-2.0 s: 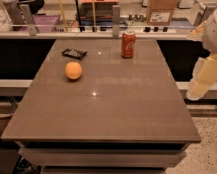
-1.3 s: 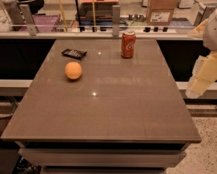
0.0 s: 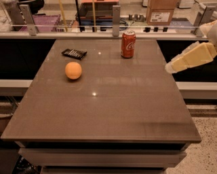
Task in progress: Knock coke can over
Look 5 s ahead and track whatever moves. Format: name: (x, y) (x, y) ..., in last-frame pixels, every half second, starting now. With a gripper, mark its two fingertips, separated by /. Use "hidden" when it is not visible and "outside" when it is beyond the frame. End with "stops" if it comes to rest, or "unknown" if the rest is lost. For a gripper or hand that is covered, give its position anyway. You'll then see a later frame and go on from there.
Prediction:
robot gripper: (169, 68)/(201, 28) (167, 66)/(202, 25) (158, 61)/(195, 25) (144, 55)/(185, 25) (135, 50)/(176, 25) (130, 46)/(169, 25) (128, 45)/(163, 26) (126, 42)/(158, 27) (123, 41)/(153, 29) (122, 43)/(149, 31) (122, 45)/(147, 35)

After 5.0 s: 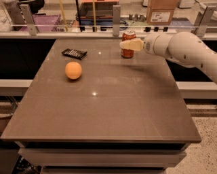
red Coca-Cola can: (128, 45) (128, 45) (128, 45) (128, 44) (128, 44) (128, 44) (128, 44) (131, 42) (134, 41) (139, 40) (142, 40)
robot gripper: (122, 45)/(147, 35) (120, 45)/(144, 37) (118, 42)/(142, 34) (122, 40)/(135, 35) (122, 40)/(134, 36) (122, 40)/(134, 36) (122, 40)/(134, 36) (125, 38)/(137, 34) (127, 37)/(138, 33) (131, 36)/(142, 31) (133, 36)/(143, 31)

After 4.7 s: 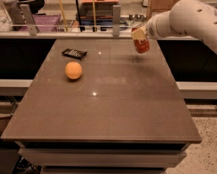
red Coca-Cola can: (140, 39) (142, 41) (144, 43) (143, 45) (143, 48) (140, 49) (138, 50) (135, 51) (133, 52) (131, 53) (131, 53)
robot gripper: (133, 35)/(143, 30) (133, 37)/(143, 32) (134, 39)/(144, 34) (133, 42)/(143, 36) (133, 46)/(142, 39) (130, 48)/(139, 41) (127, 50)/(136, 42) (125, 52)/(134, 44) (122, 53)/(131, 45) (120, 53)/(129, 45) (119, 53)/(128, 45)

